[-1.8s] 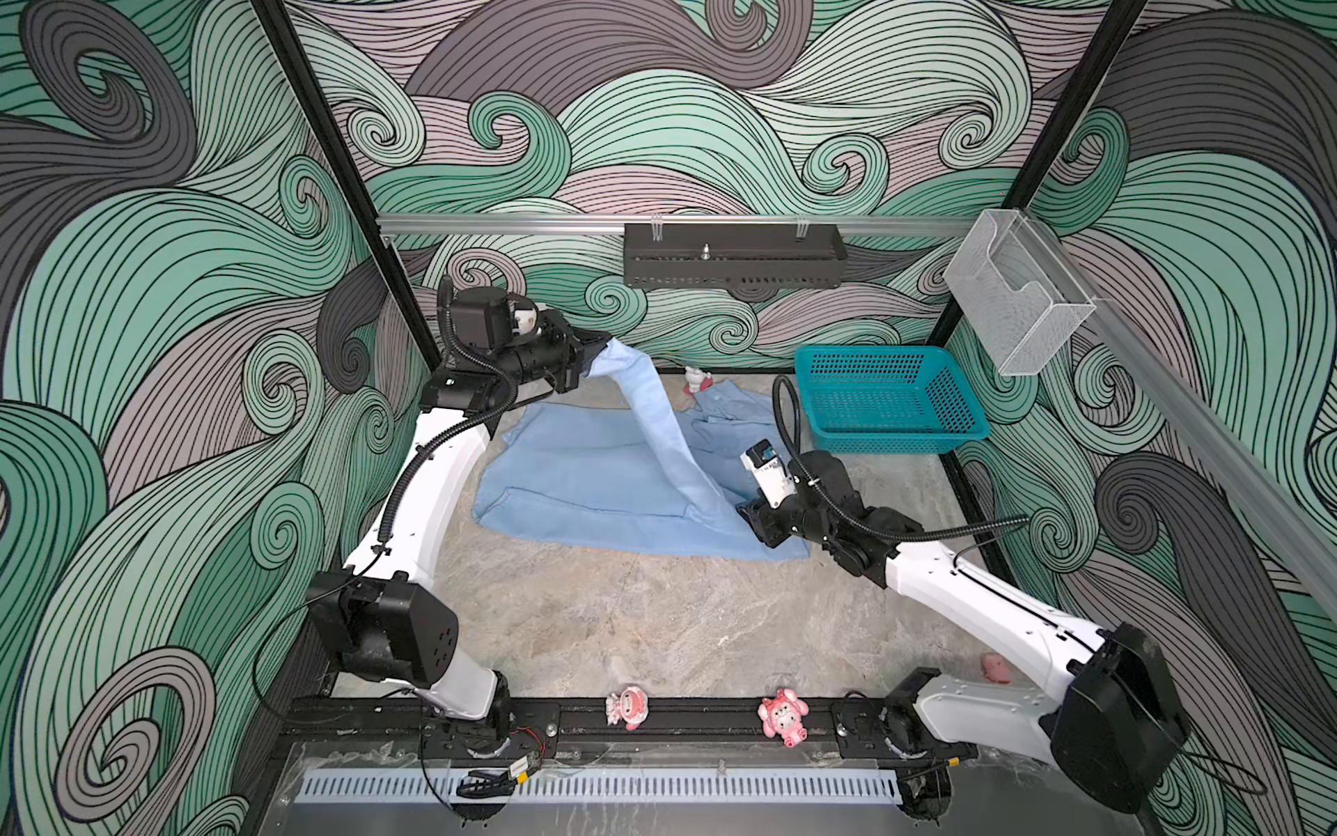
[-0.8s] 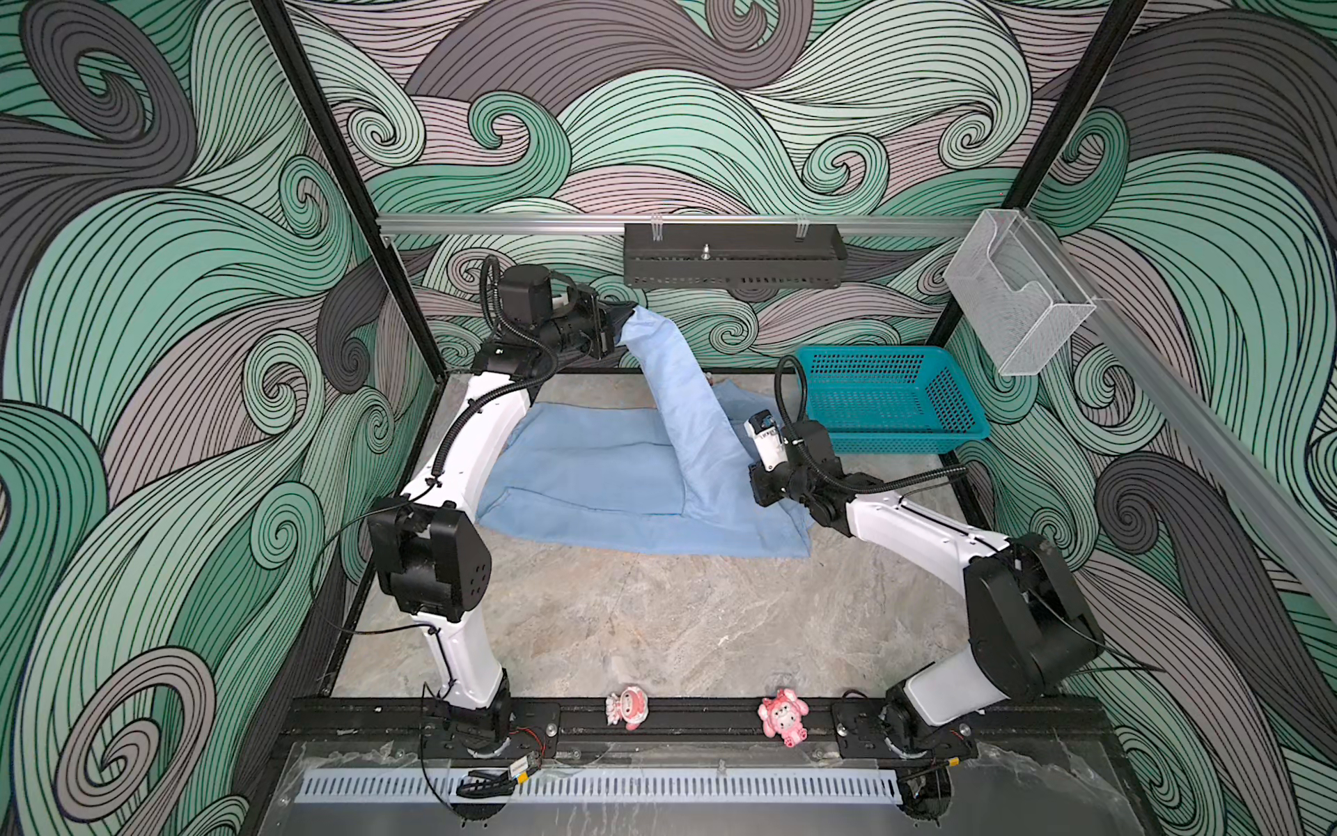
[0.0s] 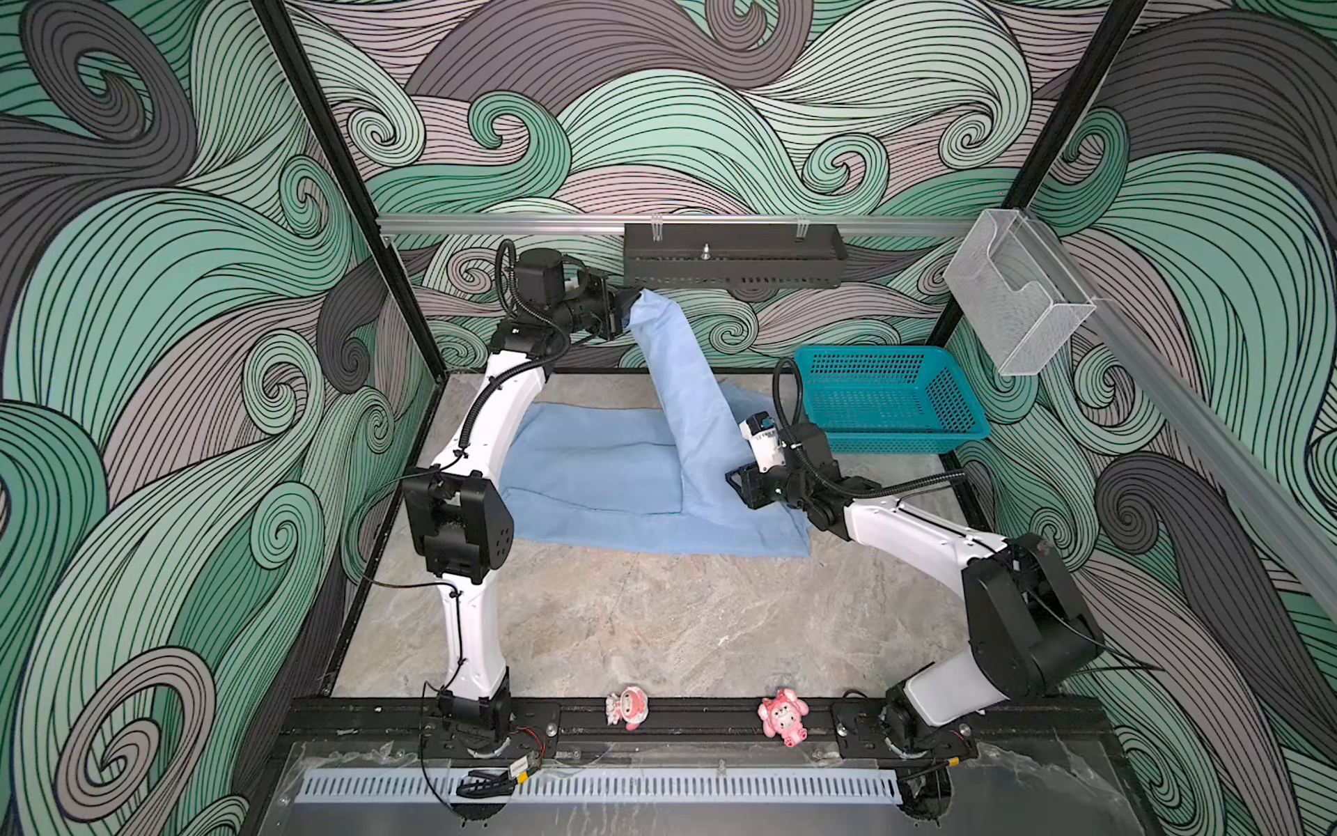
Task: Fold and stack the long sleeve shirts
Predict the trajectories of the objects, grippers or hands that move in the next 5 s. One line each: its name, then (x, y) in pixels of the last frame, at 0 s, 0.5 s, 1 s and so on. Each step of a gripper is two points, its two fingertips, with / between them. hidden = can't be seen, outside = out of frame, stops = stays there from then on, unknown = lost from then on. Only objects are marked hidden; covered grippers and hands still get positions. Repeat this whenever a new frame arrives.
left gripper: (639, 297)/(641, 291) (644, 304)/(646, 298) (645, 311)/(648, 305) (644, 302)/(647, 296) (643, 309)/(646, 302) (629, 360)/(631, 353) (582, 443)/(585, 437) (538, 486)/(543, 471) (508, 498)/(515, 472) (499, 493)/(510, 473) (493, 491)/(506, 479)
right gripper: (727, 479)/(742, 500) (726, 461)/(743, 482) (717, 448)/(738, 465) (727, 444)/(746, 461) (741, 440)/(757, 458) (746, 451)/(762, 468) (754, 486)/(769, 500) (765, 517)/(781, 528) (772, 536)/(791, 547) (778, 537)/(797, 549) (779, 525)/(800, 541)

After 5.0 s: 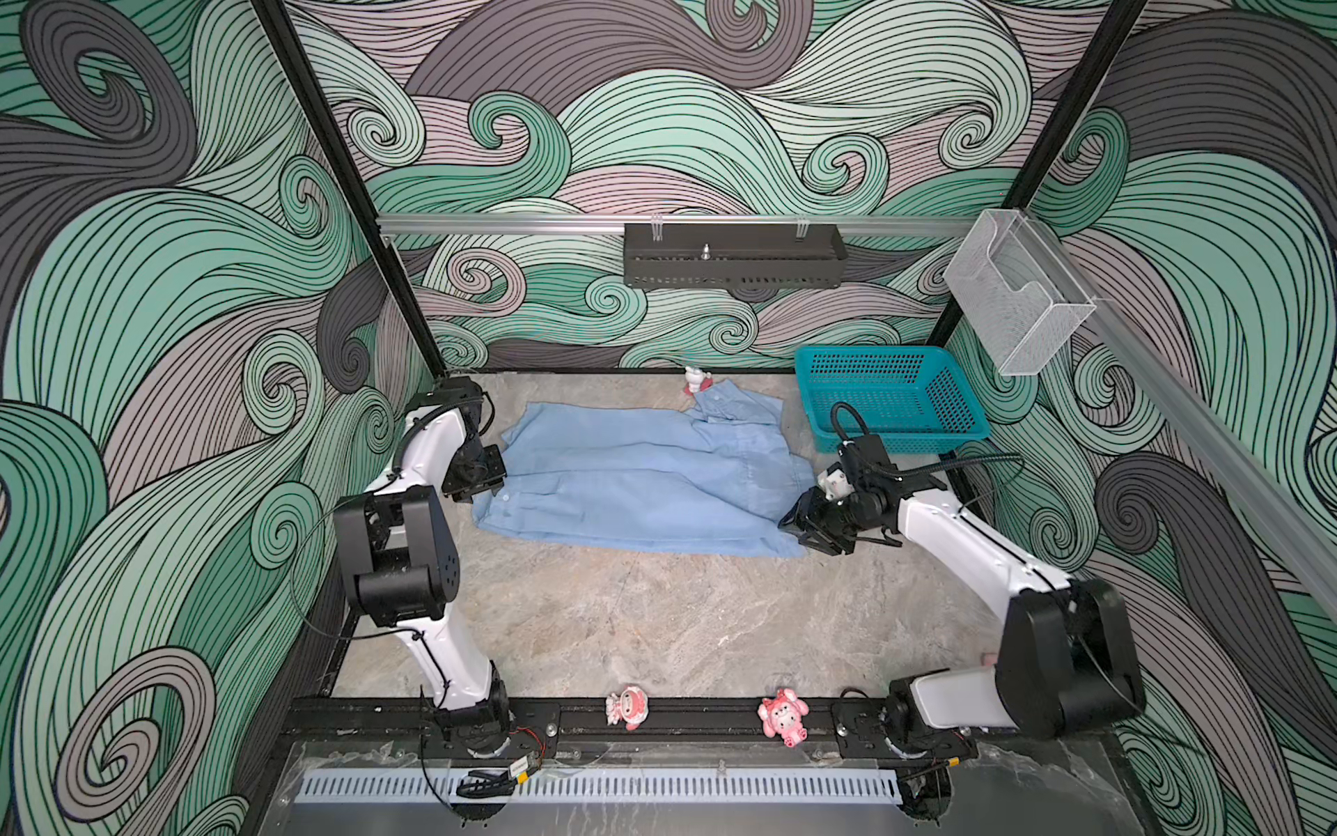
light blue long sleeve shirt: (654, 477) (654, 477) (650, 500) (643, 533) stops
left gripper: (493, 491)/(506, 479) (552, 495)/(570, 487) (531, 492)/(551, 479) (504, 470)/(524, 451) (500, 445)/(521, 428) (502, 447)/(522, 431) (504, 449)/(523, 433) (506, 449)/(524, 433) (507, 449)/(526, 433) (500, 458)/(517, 443) (491, 468)/(506, 456)
right gripper: (779, 525)/(800, 541) (733, 506)/(754, 514) (742, 494)/(766, 503) (760, 462)/(785, 474) (761, 420)/(782, 431) (744, 408)/(761, 417) (730, 393)/(742, 399) (726, 360)/(735, 367) (722, 326)/(728, 335) (721, 329)/(727, 337) (721, 341)/(727, 349)

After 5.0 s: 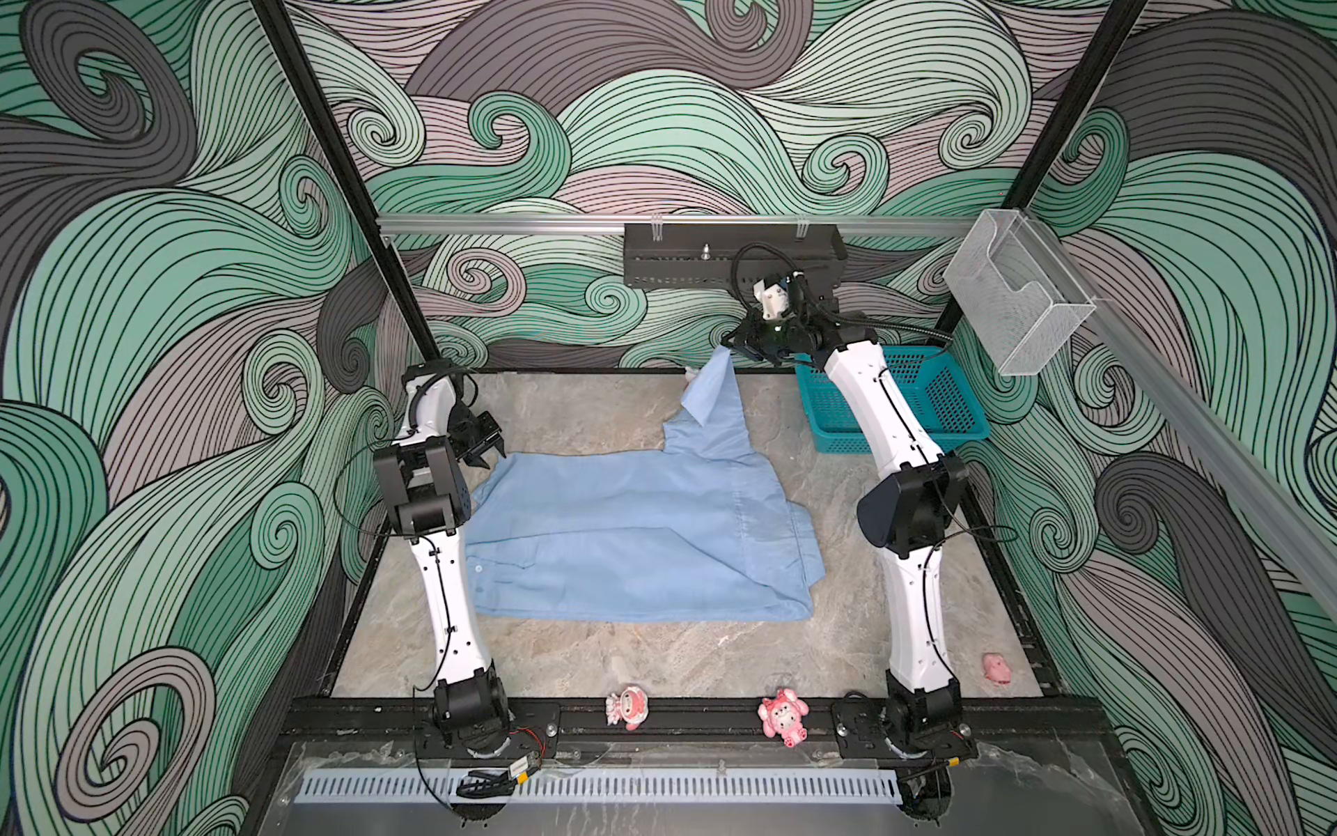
light blue long sleeve shirt: (648, 525) (648, 525) (647, 524) (644, 522) (641, 527) (641, 539) (639, 549) (640, 554) (652, 561) (652, 556) (645, 543)
left gripper: (491, 468)/(506, 456) (494, 460)/(507, 451) (493, 460)/(503, 454) (490, 454)/(498, 449) (486, 457)/(495, 453) (478, 484)/(487, 479) (467, 505)/(480, 498) (467, 519)/(487, 508) (503, 529)/(520, 517) (509, 518)/(526, 505) (519, 494)/(538, 481)
right gripper: (721, 341)/(727, 349) (721, 342)/(727, 350) (729, 339)/(735, 347) (748, 336)/(755, 345) (773, 374)/(780, 382) (807, 459)/(813, 466) (814, 533)/(821, 540) (784, 549)/(795, 559) (733, 494)/(752, 506) (724, 479)/(744, 490) (749, 481)/(769, 494)

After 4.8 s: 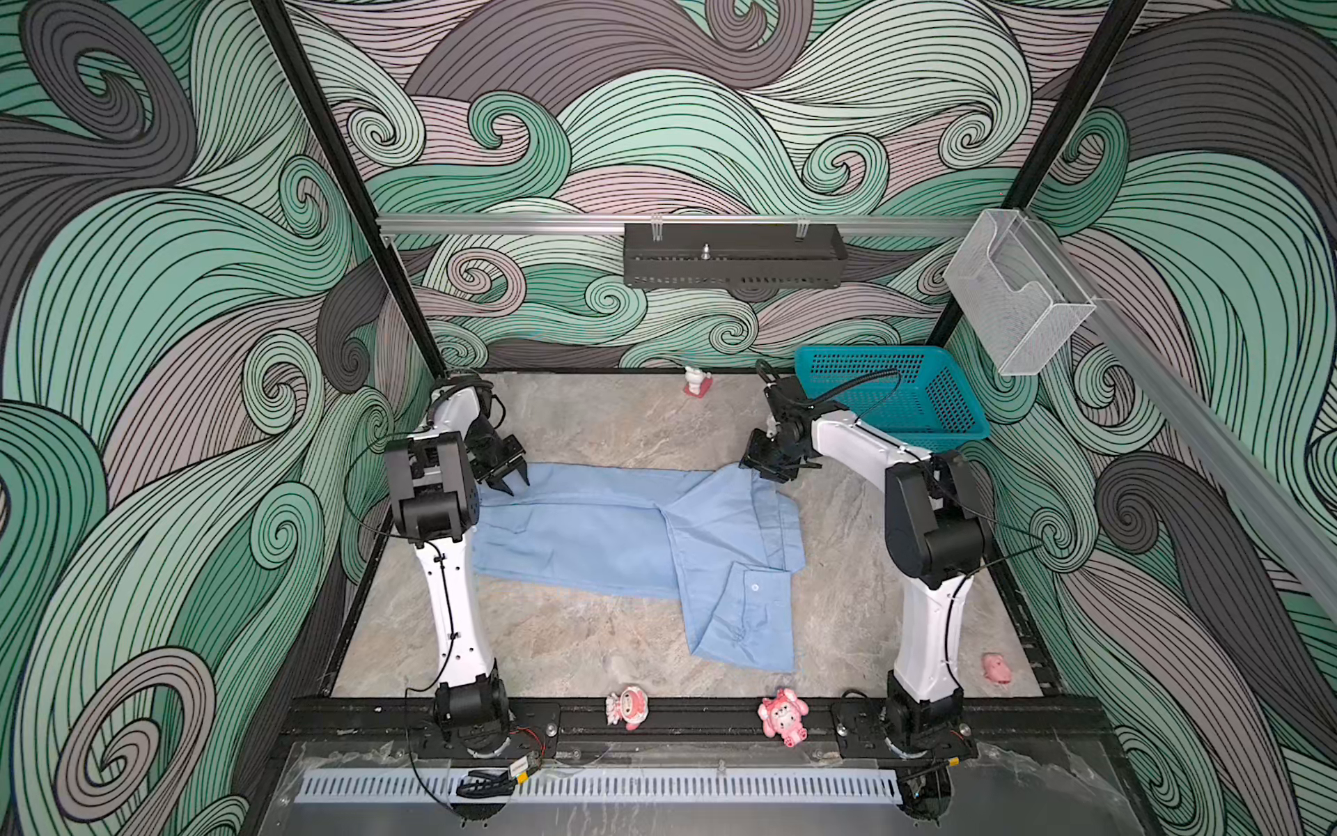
left gripper: (512, 495)/(529, 483) (532, 493)/(555, 480) (553, 514)/(576, 501) (575, 516)/(598, 504) (625, 520)/(643, 516) (681, 548)/(702, 533) (704, 543)/(714, 535) (656, 547)/(661, 541) (621, 565)/(624, 559) (617, 546)/(621, 540) (623, 506)/(629, 500)
right gripper: (742, 464)/(762, 477) (763, 515)/(781, 527) (765, 556)/(780, 566) (762, 554)/(771, 564) (760, 571)/(769, 579) (723, 539)/(729, 545) (716, 531)/(719, 539) (717, 466)/(737, 483) (721, 457)/(739, 467) (732, 477)/(751, 485) (742, 485)/(760, 491)

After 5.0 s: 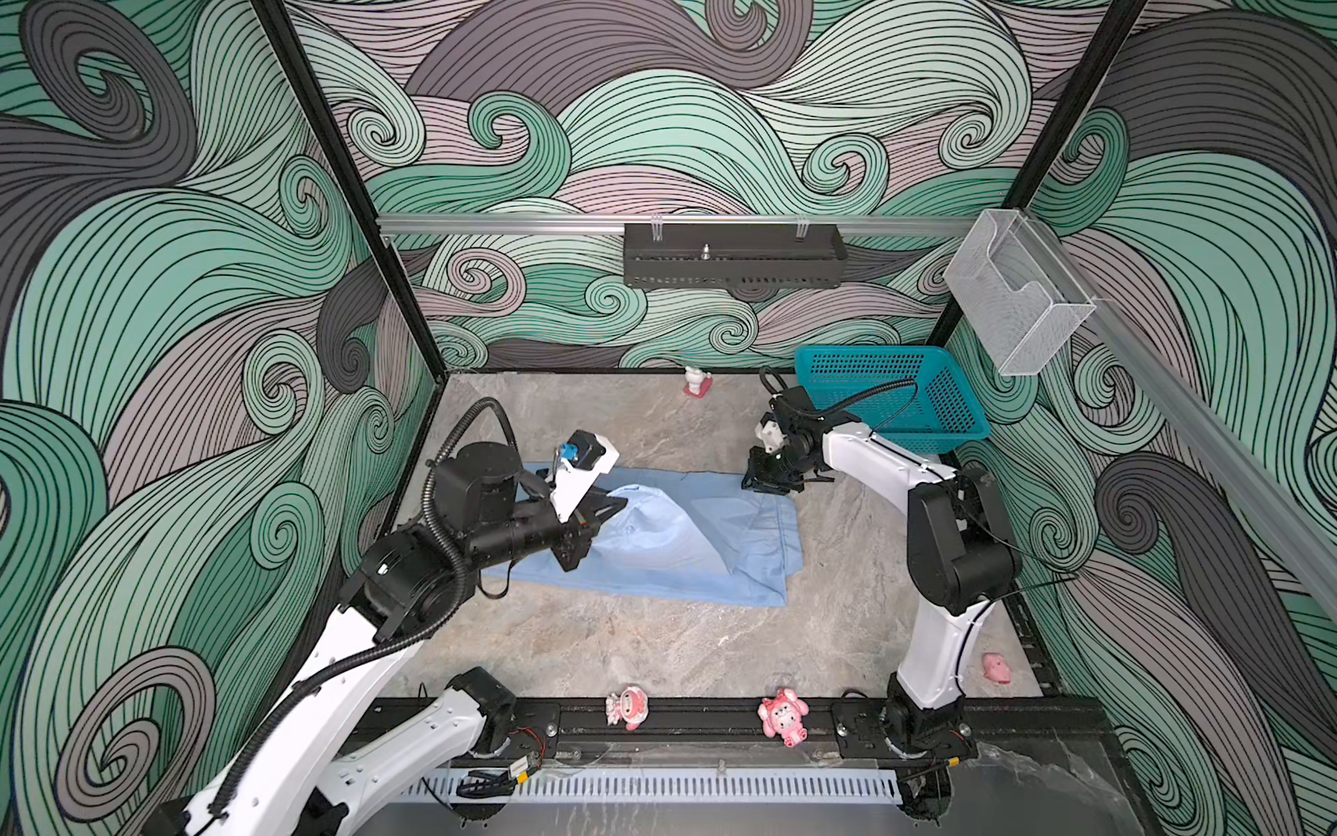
light blue long sleeve shirt: (631, 533) (631, 525) (627, 529) (627, 531) (627, 531) (622, 526) (613, 536) (606, 550) (606, 550) (633, 541) (671, 537)
left gripper: (623, 506)/(629, 500) (541, 458)/(543, 443) (501, 481)/(510, 468) (478, 491)/(504, 470) (472, 479)/(497, 449) (541, 529)/(555, 514) (577, 547)/(592, 535) (570, 541)/(593, 528) (533, 566)/(562, 558) (583, 600)/(606, 585) (648, 598)/(668, 583)
right gripper: (742, 485)/(760, 491) (742, 500)/(760, 504) (750, 491)/(769, 495) (750, 489)/(769, 493) (762, 506)/(779, 516) (746, 518)/(766, 525) (727, 484)/(749, 488) (708, 473)/(731, 479) (691, 522)/(716, 531) (704, 451)/(727, 462) (700, 439)/(725, 445)

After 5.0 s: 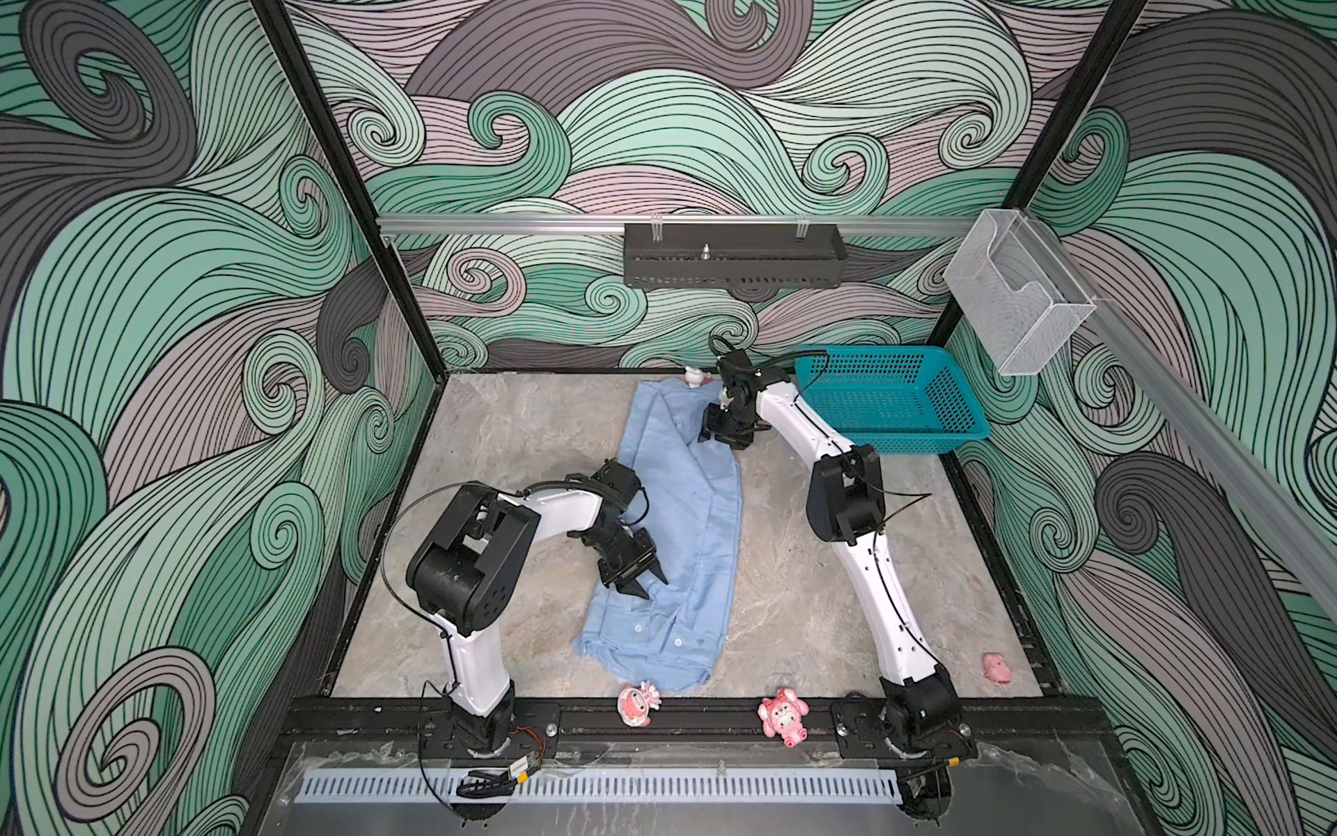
light blue long sleeve shirt: (671, 537) (673, 537) (673, 537) (673, 537) (673, 535) (675, 530) (679, 520) (683, 489) (681, 481) stops
left gripper: (648, 598)/(668, 583) (626, 581)/(653, 561) (565, 627)/(594, 603) (576, 646)/(604, 623) (597, 641)/(619, 624) (610, 629)/(624, 618) (629, 604)/(635, 598) (646, 516)/(652, 510) (641, 481)/(650, 474) (641, 458)/(650, 451) (637, 466)/(650, 454)
right gripper: (700, 439)/(725, 445) (729, 469)/(752, 478) (732, 593)/(747, 606) (713, 640)/(727, 653) (700, 644)/(713, 656) (704, 636)/(715, 646) (712, 619)/(721, 627) (723, 552)/(731, 558) (721, 493)/(729, 500) (729, 472)/(737, 481) (729, 470)/(742, 487)

